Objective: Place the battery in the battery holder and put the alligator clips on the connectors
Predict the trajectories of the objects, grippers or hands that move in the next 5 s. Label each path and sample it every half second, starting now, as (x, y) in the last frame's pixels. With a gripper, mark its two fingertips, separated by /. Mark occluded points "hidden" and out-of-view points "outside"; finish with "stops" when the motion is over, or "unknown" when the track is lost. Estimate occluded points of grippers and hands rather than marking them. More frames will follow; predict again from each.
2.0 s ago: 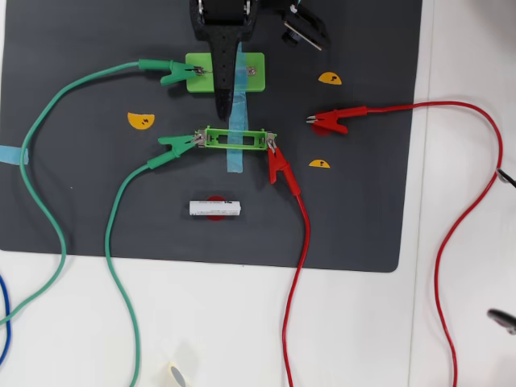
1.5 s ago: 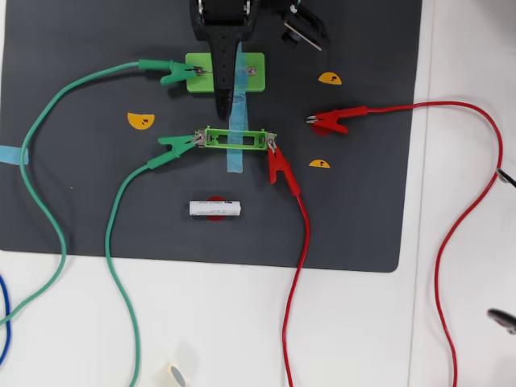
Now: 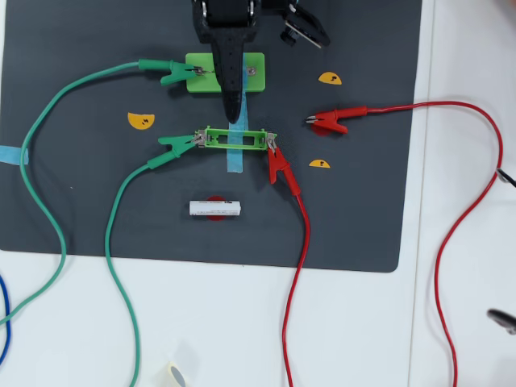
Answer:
white battery: (215, 208) (215, 208) (215, 208) (215, 208) (215, 208) (215, 208) (215, 208) (212, 193) (208, 173) (228, 149) (234, 143)
black robot gripper: (233, 123)/(233, 116) (238, 219)/(236, 189) (230, 250)/(230, 203) (221, 252)/(222, 199) (222, 246)/(223, 200) (222, 228)/(223, 201) (222, 217)/(223, 201) (220, 200)/(221, 186) (218, 181)/(218, 166) (238, 157)/(239, 143) (244, 151)/(244, 136)

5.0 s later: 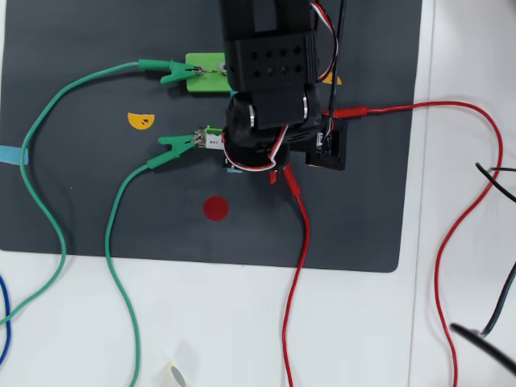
black robot gripper: (244, 151)/(244, 136) (253, 149)/(253, 134) (250, 154)/(251, 139) (245, 151)/(246, 136) (246, 148)/(246, 134) (246, 146)/(247, 132) (248, 163)/(248, 132) (246, 158)/(248, 127) (251, 150)/(252, 115) (335, 143)/(331, 105) (347, 149)/(347, 106)

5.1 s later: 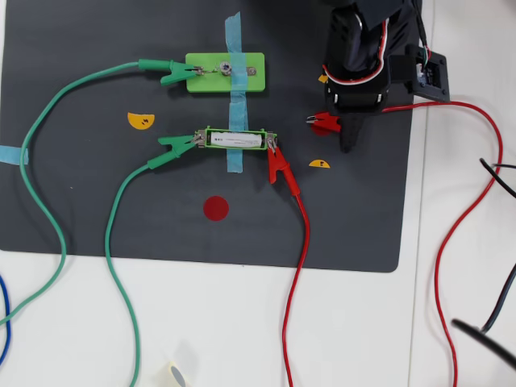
red alligator clip: (336, 119) (336, 119) (336, 119) (337, 117) (331, 111) (303, 100) (295, 89) (285, 92) (278, 91) (276, 88) (264, 83)
black robot gripper: (346, 152)/(347, 106) (345, 158)/(348, 110) (339, 160)/(345, 110) (338, 149)/(343, 108) (331, 119)/(334, 104) (303, 108)/(307, 92) (294, 97)/(300, 82) (283, 100)/(291, 85) (276, 98)/(285, 84) (273, 96)/(282, 82) (261, 90)/(271, 78)

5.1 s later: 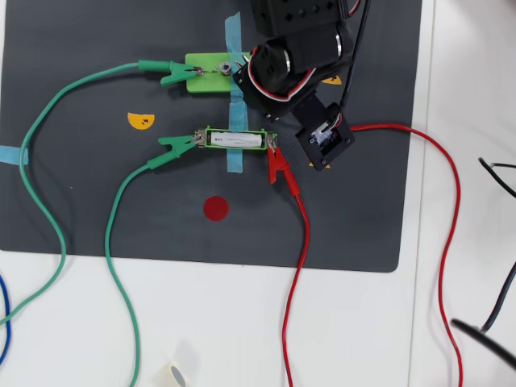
red alligator clip: (262, 82) (274, 78) (279, 78) (282, 78) (282, 81) (291, 85) (295, 87) (288, 85) (281, 83) (278, 83) (276, 84)
black robot gripper: (258, 89)/(269, 77) (271, 85)/(281, 73) (276, 85)/(285, 72) (280, 86)/(287, 72) (281, 89)/(288, 74) (290, 93)/(295, 78) (294, 95)/(301, 80) (287, 93)/(294, 79) (279, 91)/(288, 78) (276, 91)/(285, 78) (273, 91)/(282, 78)

